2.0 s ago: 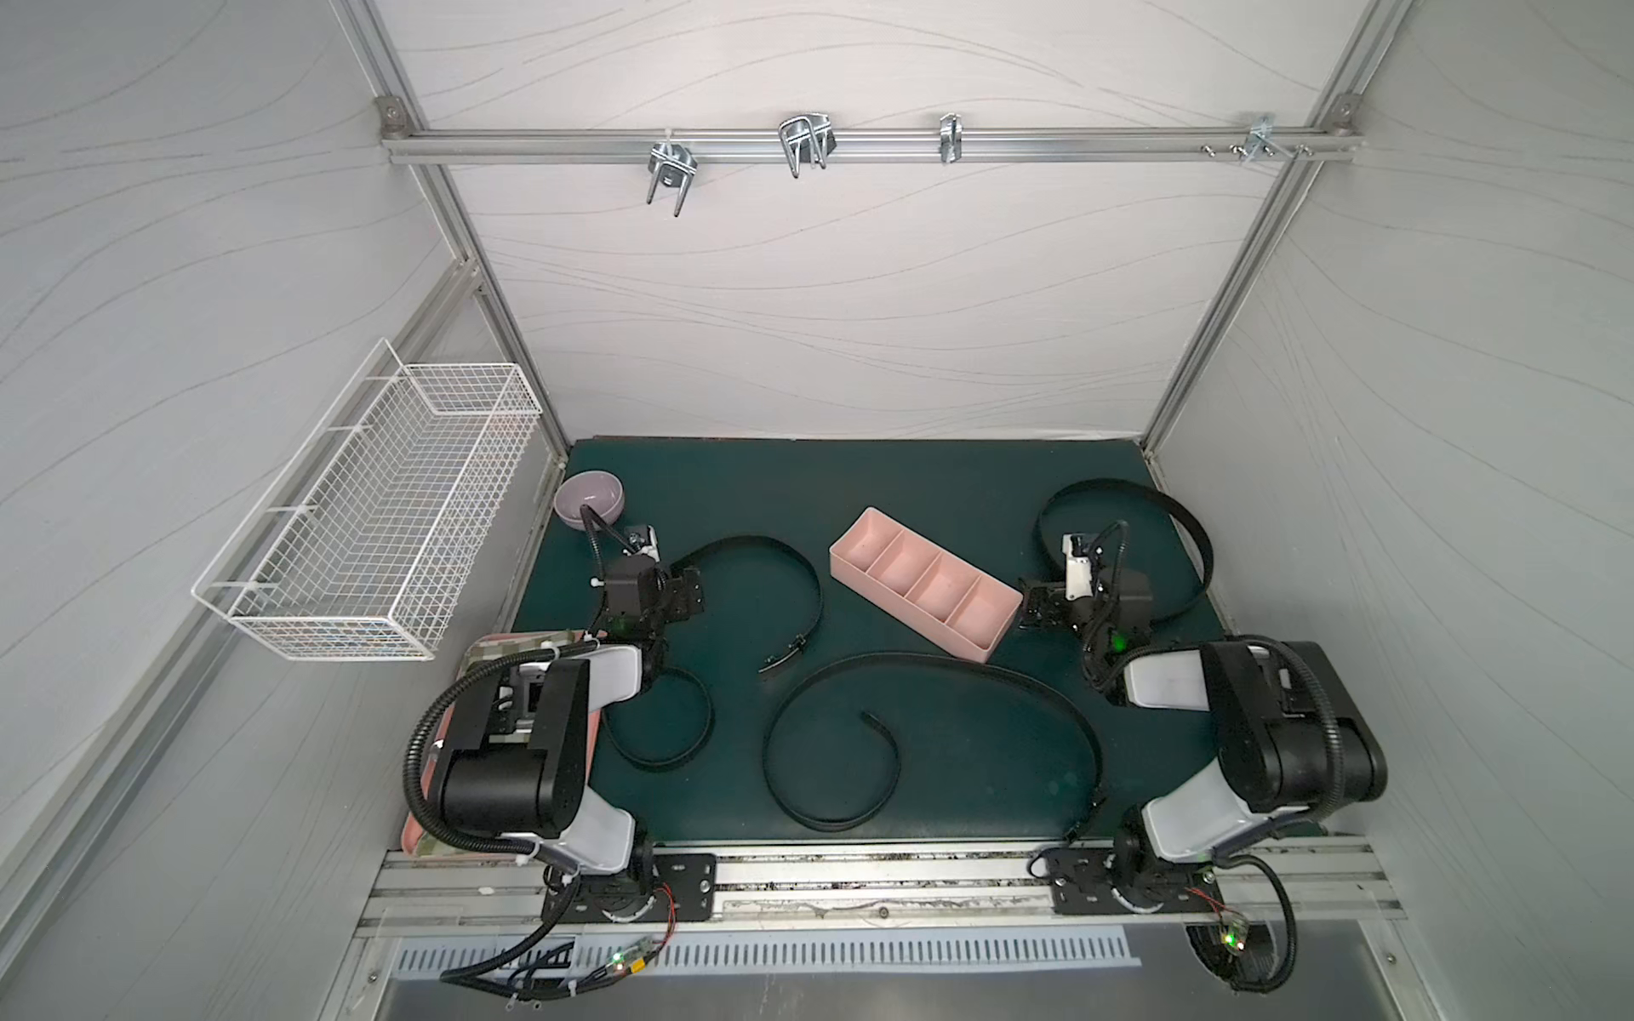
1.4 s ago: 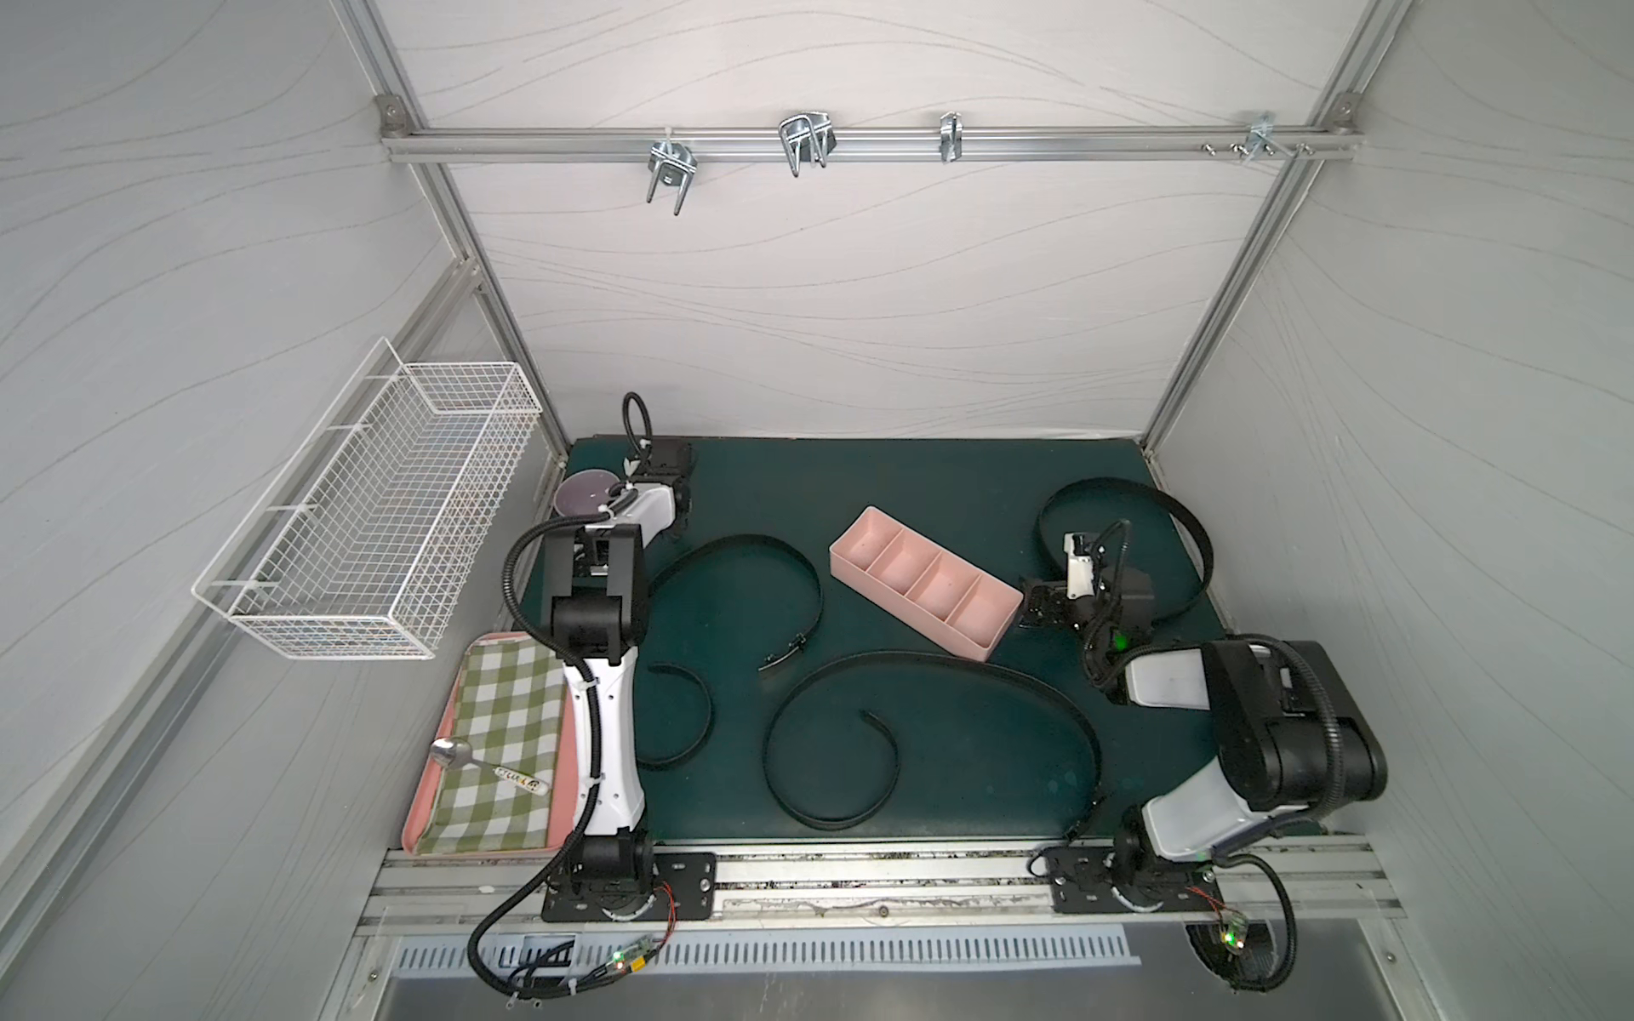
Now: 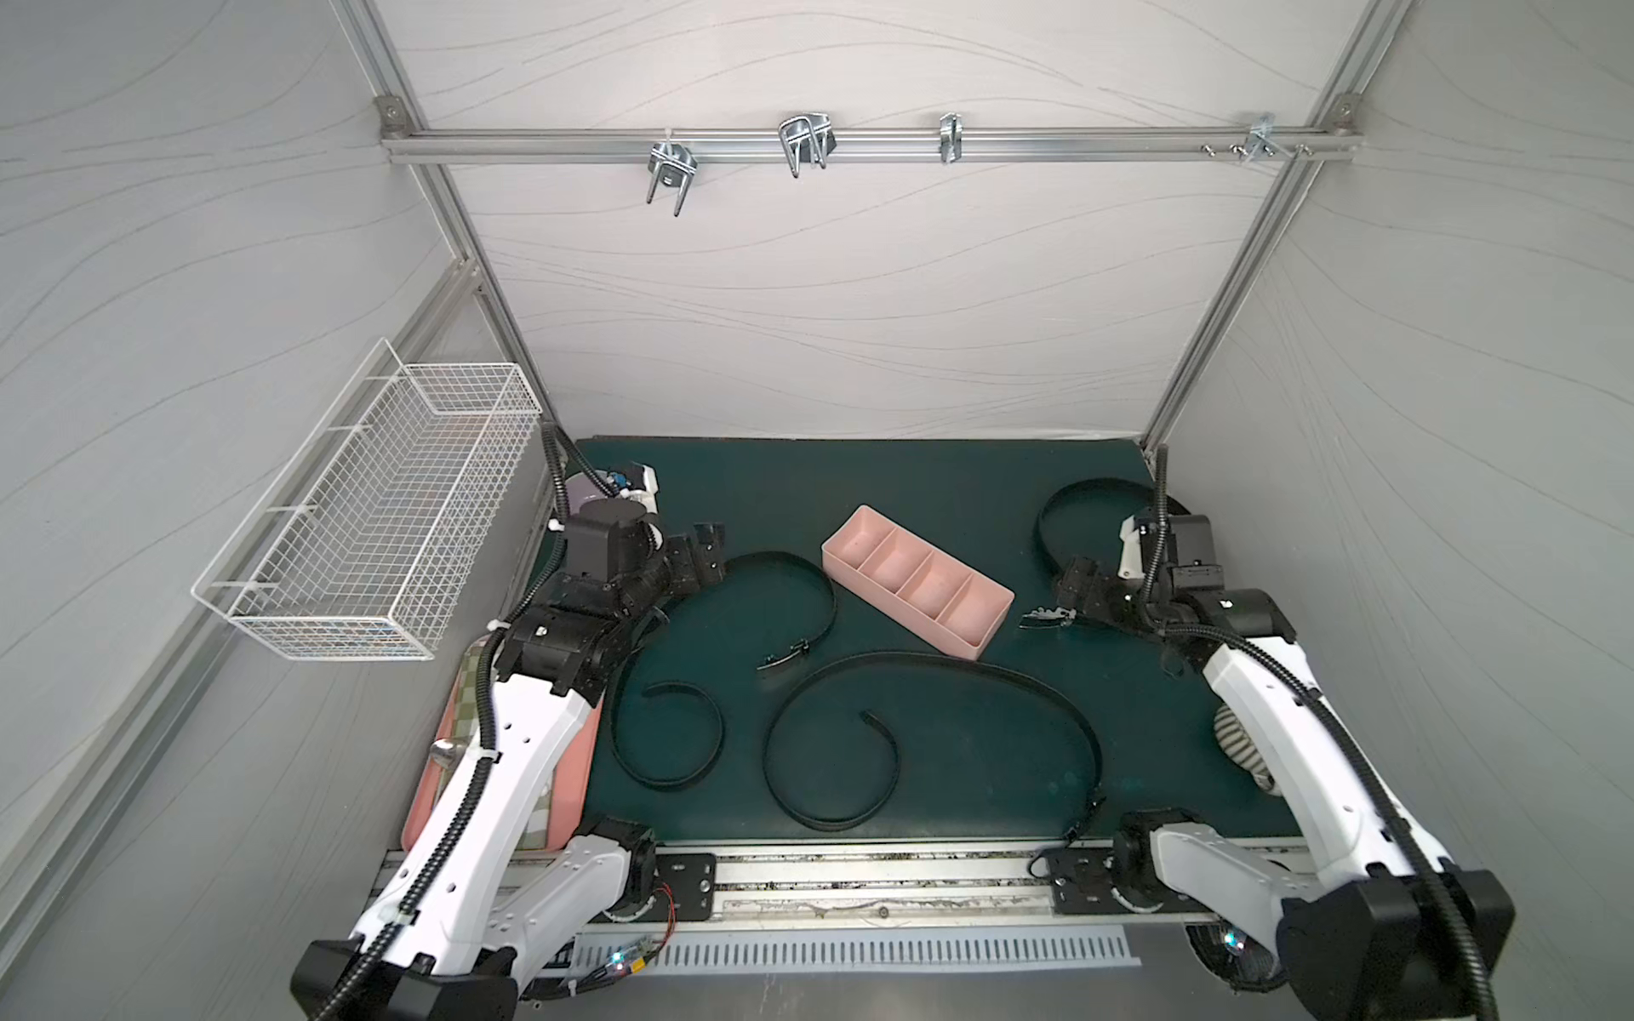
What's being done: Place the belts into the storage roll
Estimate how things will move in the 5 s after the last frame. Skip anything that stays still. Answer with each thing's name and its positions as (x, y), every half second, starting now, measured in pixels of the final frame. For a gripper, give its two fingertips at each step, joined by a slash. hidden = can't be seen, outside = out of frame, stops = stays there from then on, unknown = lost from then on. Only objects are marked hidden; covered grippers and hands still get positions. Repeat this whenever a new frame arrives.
pink compartment storage box: (917, 582) (917, 582) (906, 582) (890, 533) (871, 490) stops
black belt with dark buckle: (911, 735) (911, 735) (911, 735) (911, 735) (911, 735) (911, 735) (911, 735) (911, 735) (911, 735) (911, 735) (895, 690)
left gripper: (723, 531)/(723, 574) (761, 582)/(753, 625) (735, 587)/(728, 633) (735, 590)/(729, 635) (735, 587)/(733, 633) (740, 590)/(738, 633) (743, 592)/(740, 636) (807, 676)/(797, 719) (873, 768)/(848, 809) (914, 800)/(891, 826) (857, 680)/(832, 684)
right gripper: (1057, 605)/(1065, 572) (985, 625)/(998, 595) (980, 607)/(988, 585) (966, 545)/(971, 522) (947, 495)/(950, 475) (937, 493)/(945, 472) (968, 485)/(975, 452) (980, 596)/(980, 560) (991, 678)/(985, 640) stops

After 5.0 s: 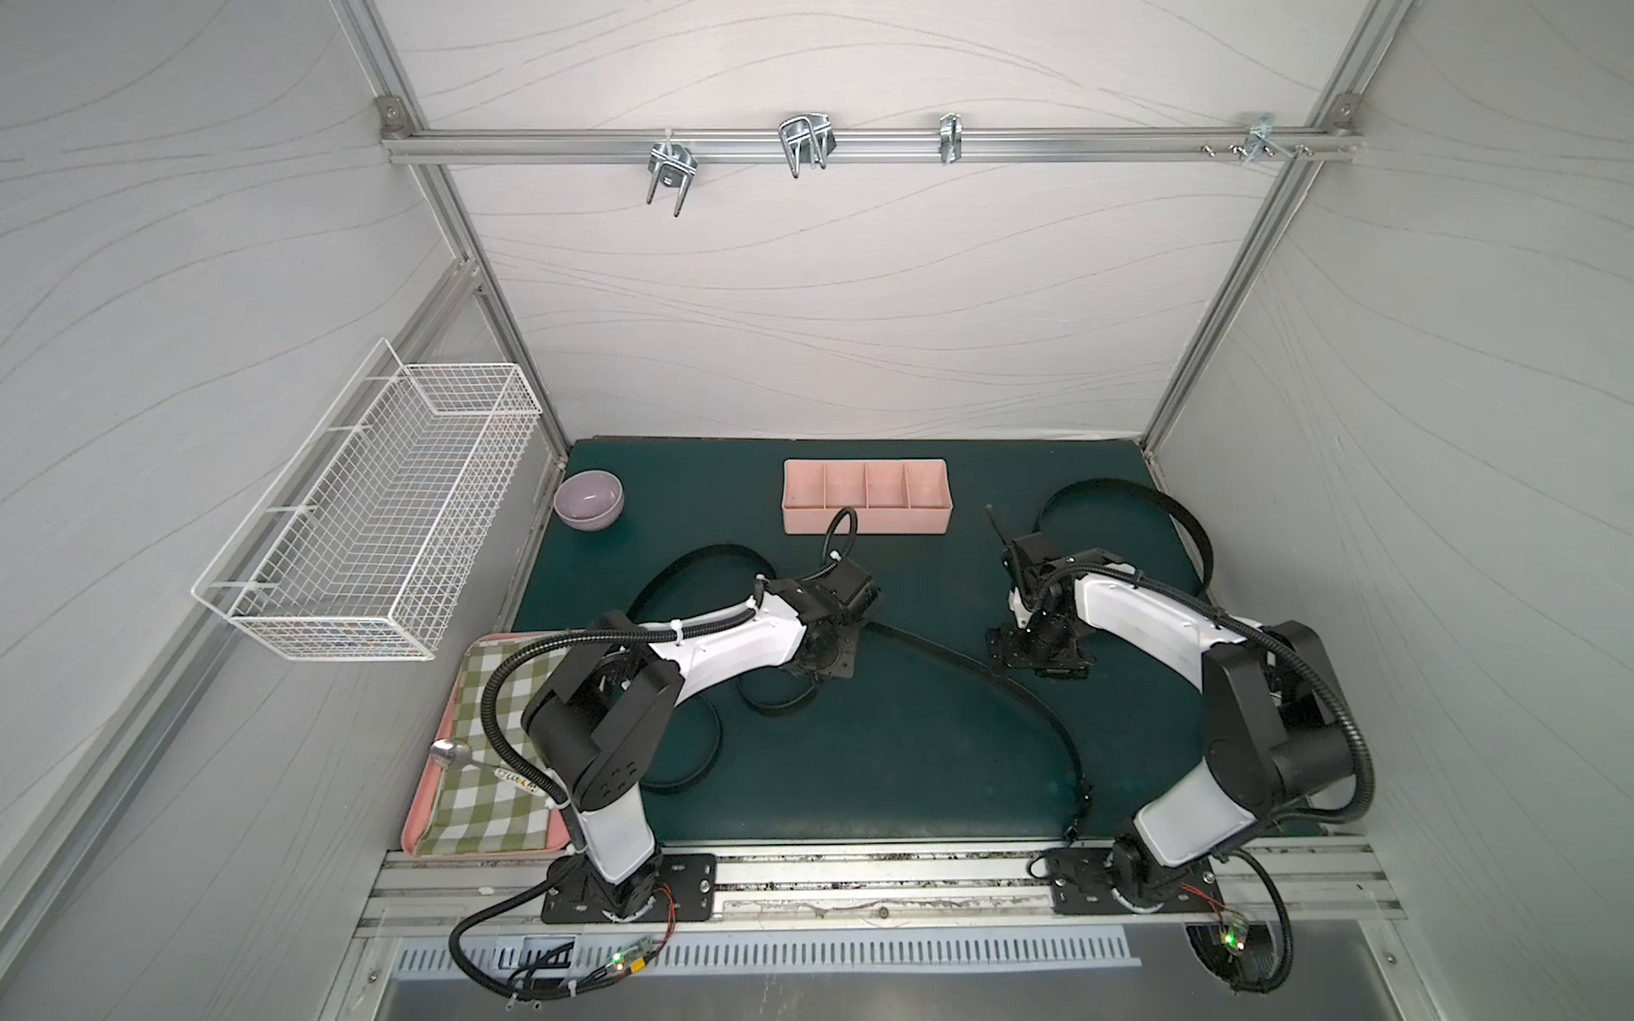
black belt with dark buckle: (894, 687) (879, 670) (872, 652) (871, 646) (871, 646) (871, 646) (877, 652) (889, 667) (871, 669) (881, 662) (901, 660)
left gripper: (853, 671)/(827, 674) (855, 661)/(827, 667) (884, 626)/(876, 654) (891, 614)/(867, 648) (859, 663)/(823, 676) (868, 655)/(833, 668) (874, 647)/(839, 663) (853, 629)/(826, 647) (859, 616)/(837, 632) (864, 624)/(842, 631) (880, 620)/(852, 621)
right gripper: (996, 671)/(991, 641) (985, 667)/(974, 647) (987, 663)/(972, 643) (986, 661)/(970, 643) (988, 666)/(973, 646) (988, 665)/(973, 645) (989, 653)/(974, 635) (997, 686)/(985, 666) (955, 712)/(944, 691) stops

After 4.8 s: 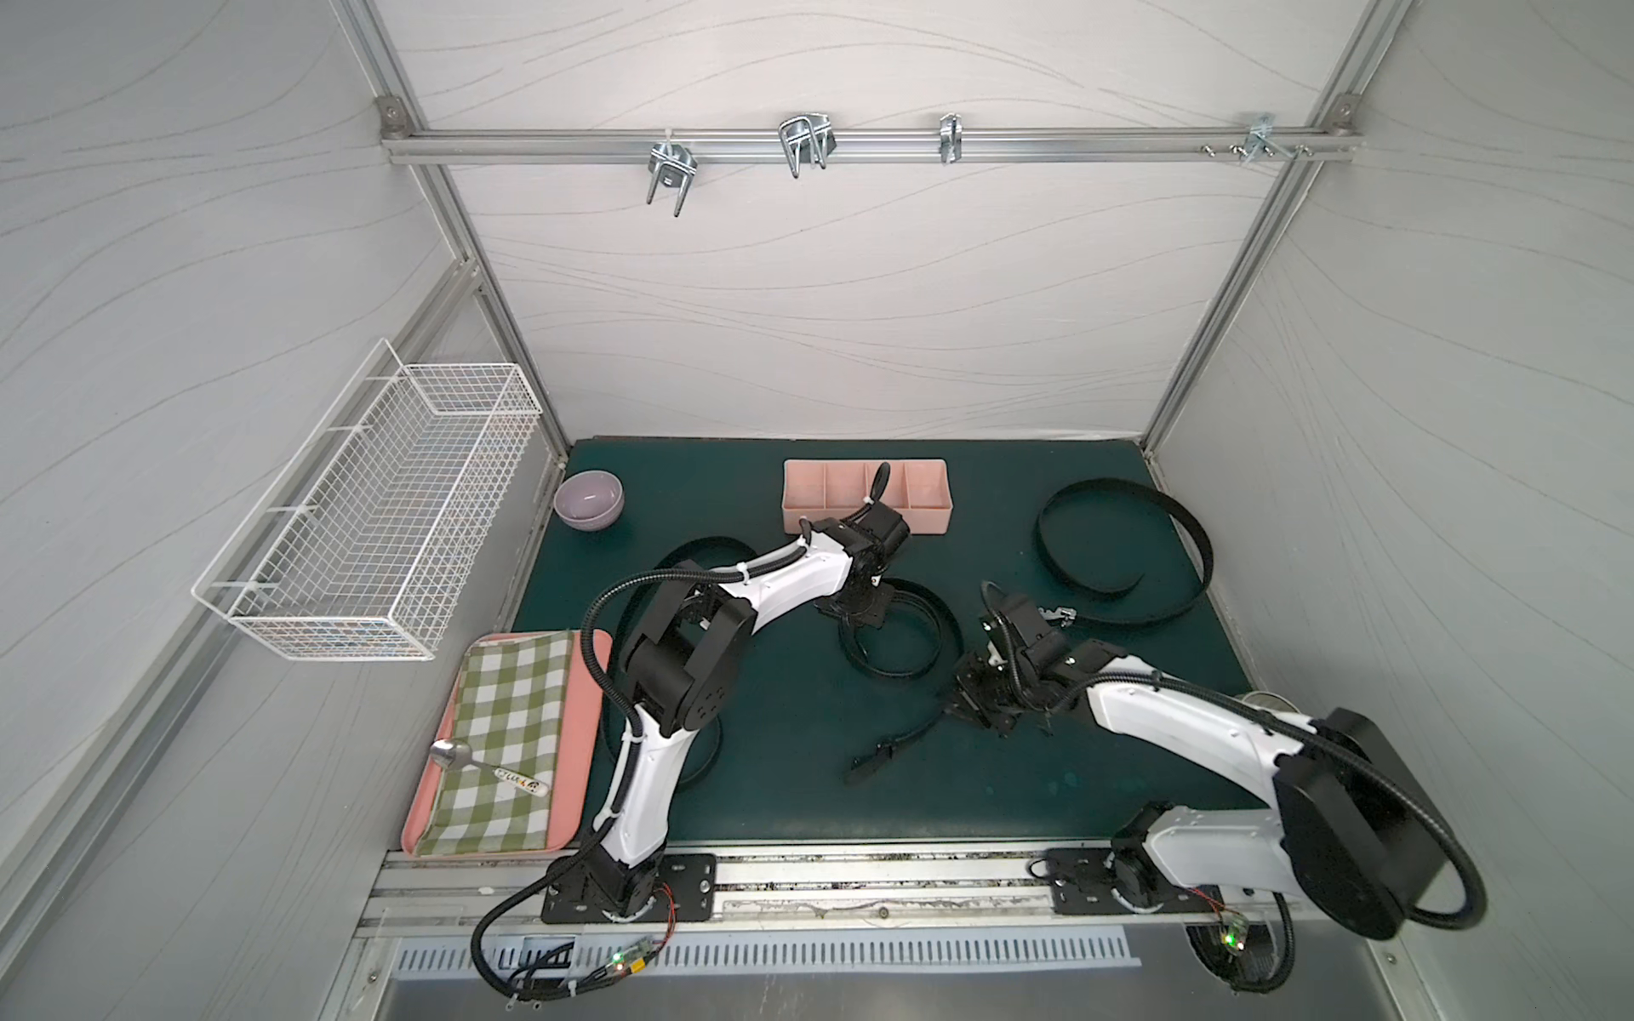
left gripper: (881, 620)/(855, 623) (879, 619)/(848, 618) (878, 618)/(842, 615) (880, 622)/(845, 619) (881, 625)/(845, 622) (881, 625)/(845, 623) (881, 625)/(845, 623) (881, 627)/(845, 625) (881, 613)/(869, 640) (900, 709)/(882, 745) (888, 718)/(863, 745)
right gripper: (960, 717)/(947, 697) (937, 699)/(924, 675) (917, 682)/(904, 658) (910, 673)/(895, 650) (907, 671)/(892, 648) (906, 671)/(891, 648) (911, 679)/(896, 656) (911, 681)/(896, 656) (928, 674)/(915, 648) (940, 664)/(927, 638) (942, 668)/(929, 643)

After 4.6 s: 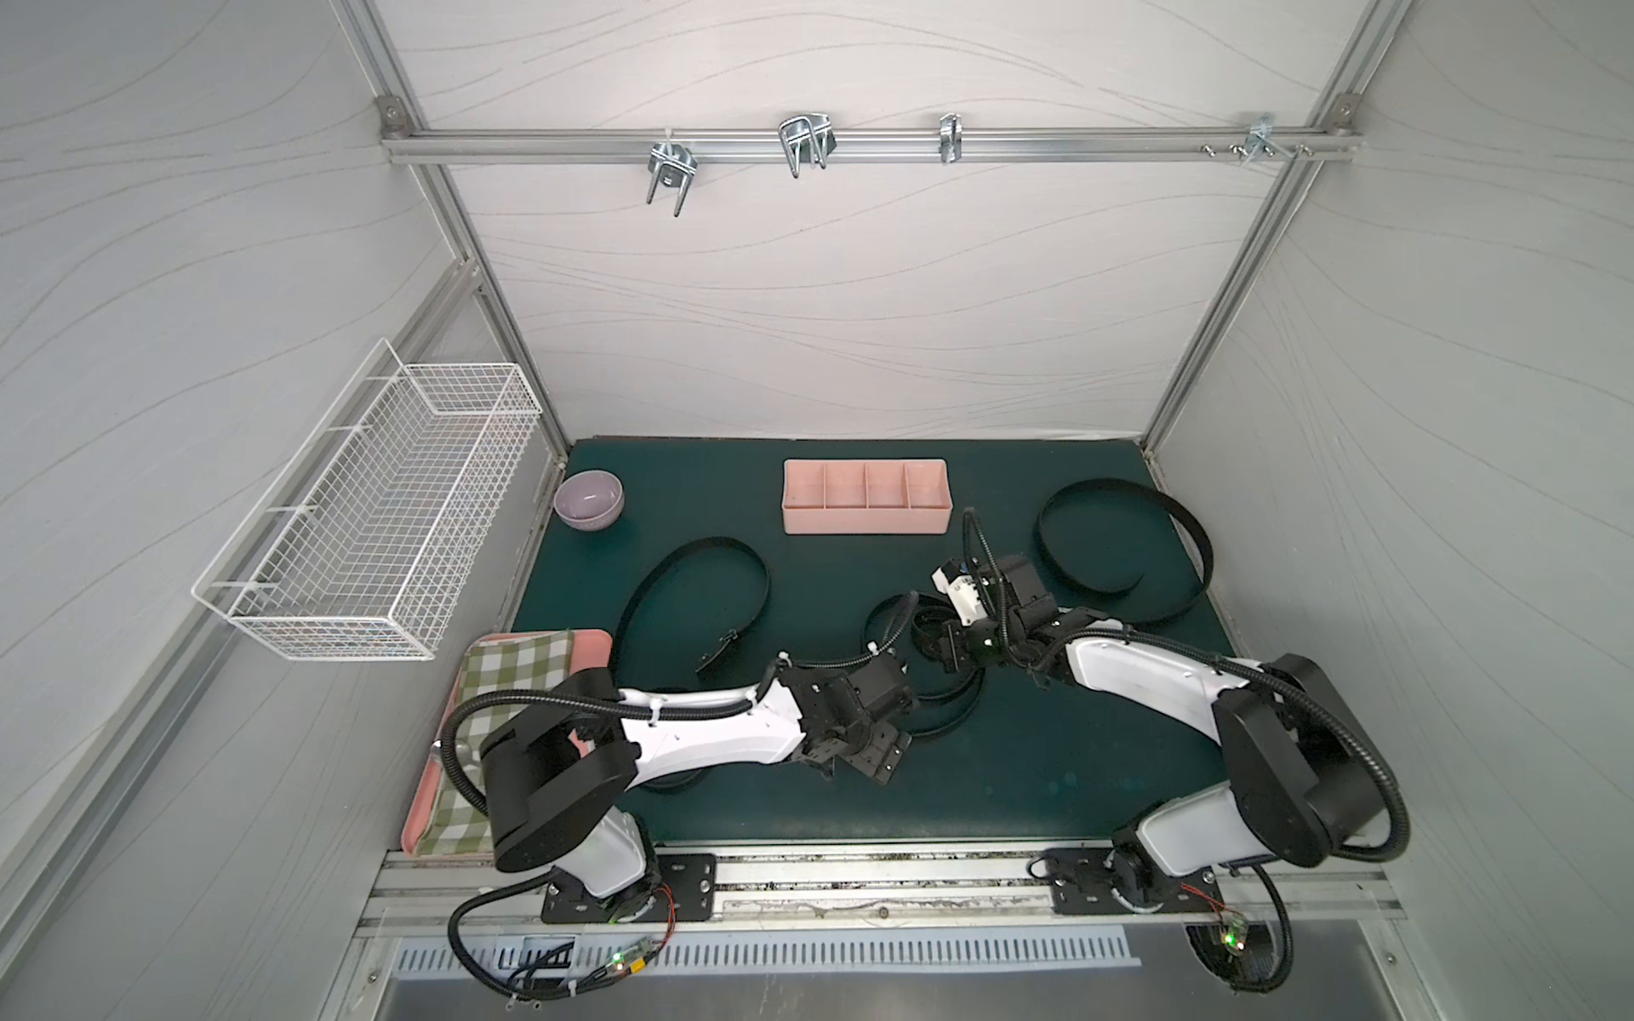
left gripper: (906, 745)/(883, 781) (881, 708)/(856, 732) (856, 671)/(829, 682) (835, 639)/(807, 642) (828, 625)/(800, 627) (831, 586)/(801, 590) (837, 573)/(807, 579) (847, 566)/(831, 585) (843, 589)/(839, 621) (844, 616)/(837, 648) (849, 636)/(836, 664)
right gripper: (942, 661)/(929, 636) (942, 670)/(928, 646) (942, 680)/(927, 656) (941, 692)/(926, 669) (937, 714)/(922, 689) (917, 708)/(901, 683) (912, 708)/(897, 682) (917, 713)/(902, 687) stops

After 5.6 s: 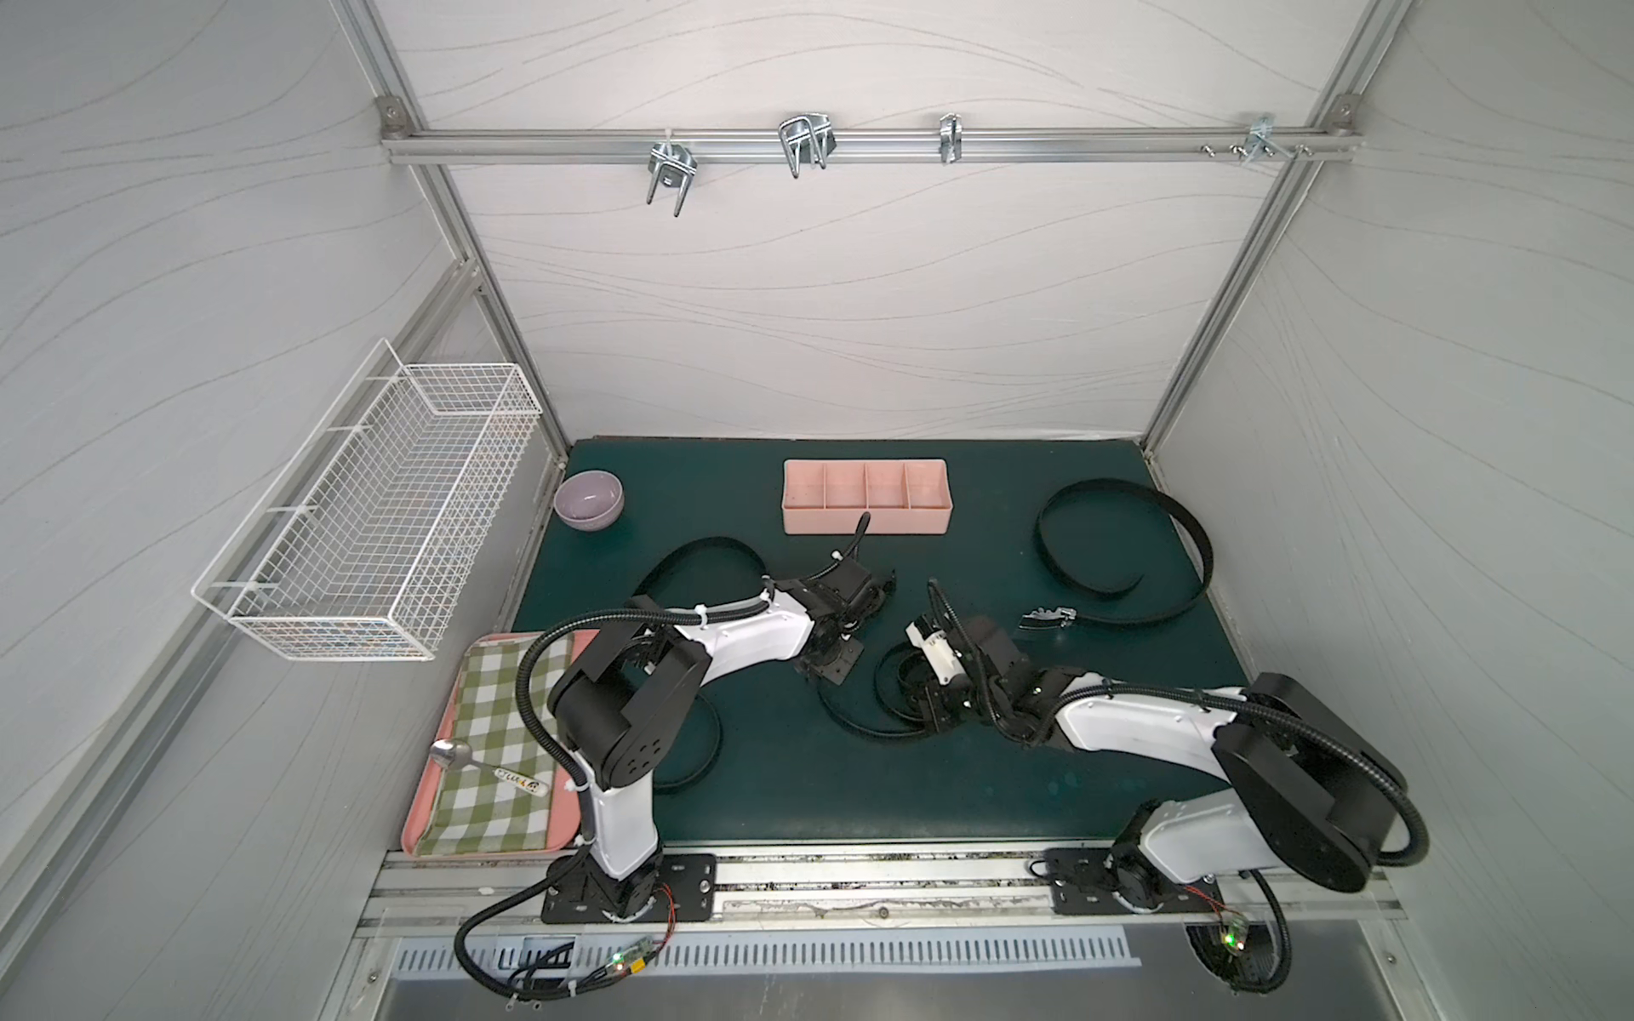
black belt with dark buckle: (891, 679) (887, 668) (874, 668) (867, 679) (855, 691) (872, 699) stops
left gripper: (855, 659)/(835, 682) (866, 615)/(846, 629) (853, 600)/(833, 610) (852, 588)/(831, 601) (859, 585)/(839, 597) (888, 587)/(867, 600) (917, 588)/(896, 602) (896, 598)/(877, 616) (856, 645)/(840, 668) (817, 692)/(804, 720) (820, 700)/(806, 725)
right gripper: (927, 717)/(914, 692) (902, 734)/(883, 708) (883, 737)/(862, 712) (878, 748)/(858, 722) (856, 768)/(835, 740) (875, 785)/(852, 756) stops

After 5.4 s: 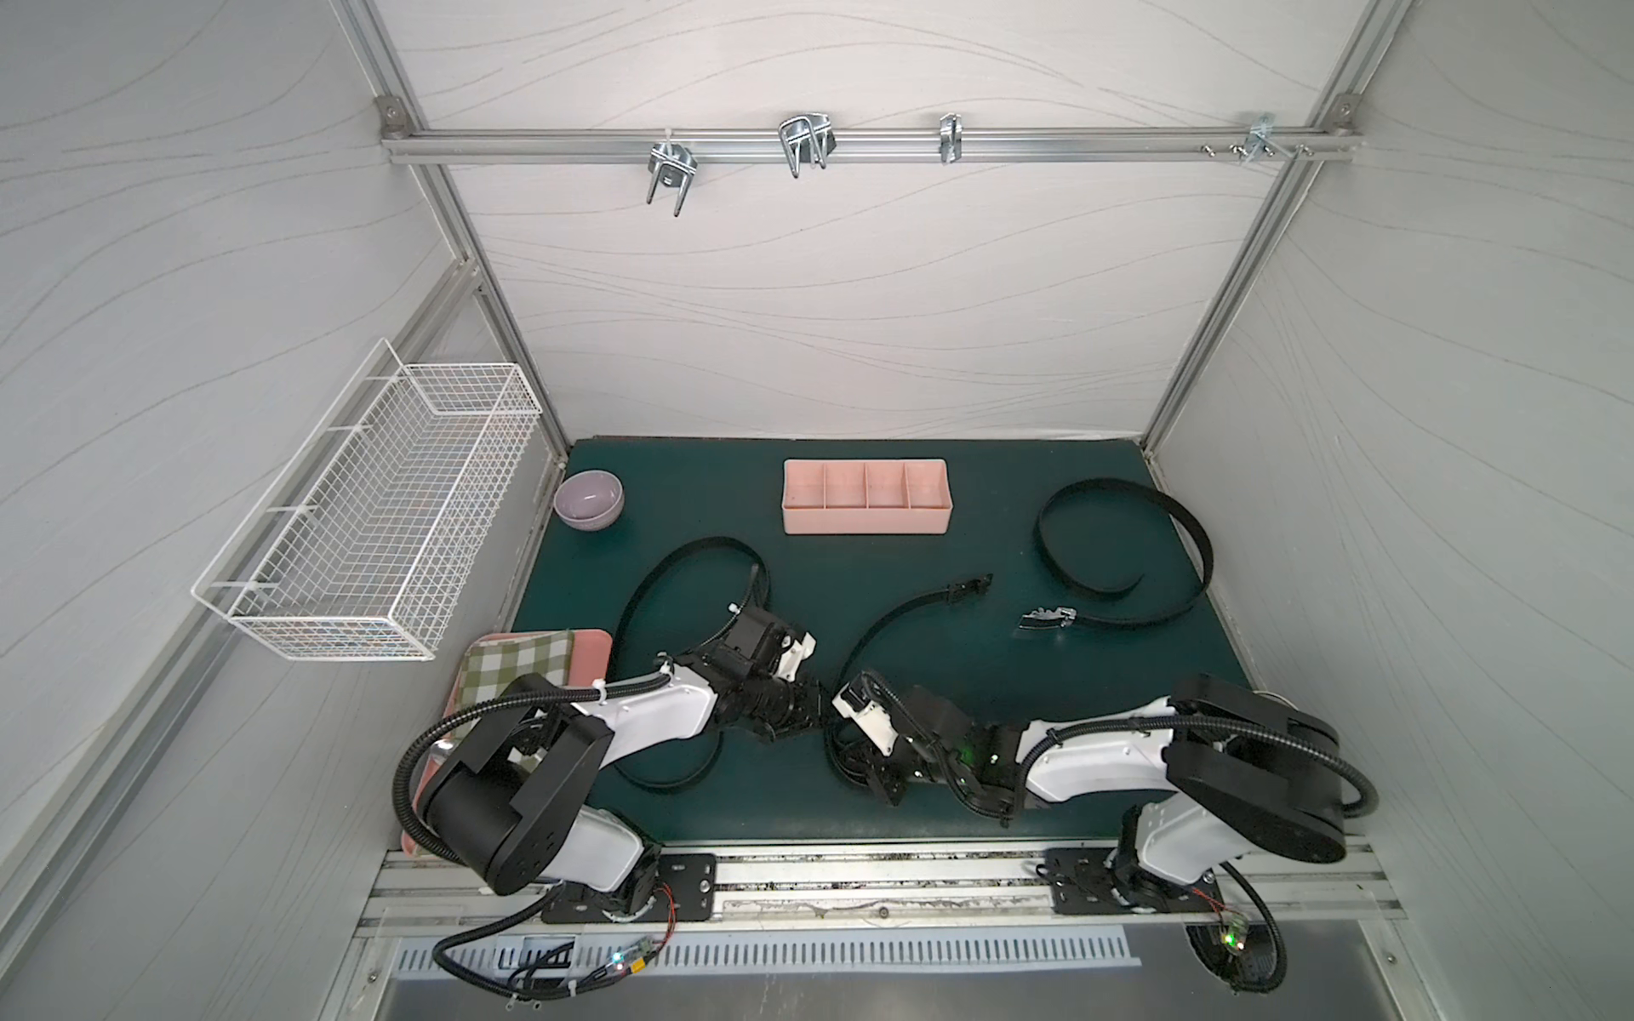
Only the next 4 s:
black belt with dark buckle: (871, 707) (868, 710) (871, 710) (859, 715) (848, 720) (837, 718) (834, 711) (850, 696) (876, 682)
left gripper: (822, 707)/(807, 730) (822, 722)/(809, 745) (825, 720)/(807, 743) (819, 730)/(800, 750) (813, 737)/(792, 755) (804, 736)/(784, 752) (807, 724)/(787, 738) (827, 699)/(807, 711) (846, 678)/(826, 689)
right gripper: (878, 789)/(855, 761) (878, 789)/(855, 761) (881, 791)/(858, 763) (909, 760)/(885, 726) (927, 725)/(902, 689) (903, 677)/(881, 653) (905, 653)/(884, 633) (942, 665)/(923, 639) (974, 674)/(958, 649)

